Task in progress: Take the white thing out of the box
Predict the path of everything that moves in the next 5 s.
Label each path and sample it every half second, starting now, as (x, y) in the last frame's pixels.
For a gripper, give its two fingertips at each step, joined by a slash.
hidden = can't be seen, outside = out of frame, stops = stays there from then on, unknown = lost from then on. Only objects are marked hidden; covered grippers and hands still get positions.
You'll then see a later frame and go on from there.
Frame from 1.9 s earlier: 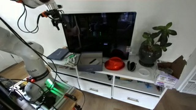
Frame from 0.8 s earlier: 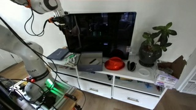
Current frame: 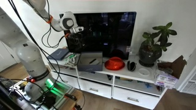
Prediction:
gripper: (84, 47)/(80, 46) (88, 53)/(83, 52) (88, 52)/(83, 52) (92, 55)/(87, 54) (94, 59)/(90, 58) (95, 60)/(91, 59) (94, 61)/(90, 60) (96, 62)/(92, 61) (97, 63)/(93, 63) (97, 64)/(94, 63) (97, 63)/(95, 62)

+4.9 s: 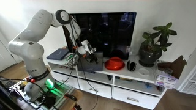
white box with black stripe: (95, 62) (95, 61) (95, 59) (96, 57) (97, 55) (100, 54) (106, 56) (116, 60) (121, 65) (121, 68) (122, 69)
gripper: (97, 63)/(95, 62) (95, 61)/(94, 60) (93, 59)/(92, 59) (94, 58)/(93, 57) (100, 55)/(99, 55) (103, 54)/(102, 54) (107, 57)/(106, 57) (120, 61)/(119, 61) (123, 67)/(121, 67) (123, 68)/(121, 68) (124, 69)/(122, 69)

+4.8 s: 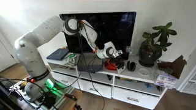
white box with black stripe: (121, 68) (123, 70) (127, 69) (130, 69) (131, 70) stops
gripper: (123, 68)/(122, 68) (125, 70)/(124, 69) (129, 69)/(127, 69) (132, 69)/(131, 69) (133, 69)/(129, 69) (133, 69)/(126, 68) (134, 68)/(128, 67) (132, 65)/(126, 63) (127, 59)/(121, 57) (119, 57)/(112, 54) (109, 56)/(103, 53)

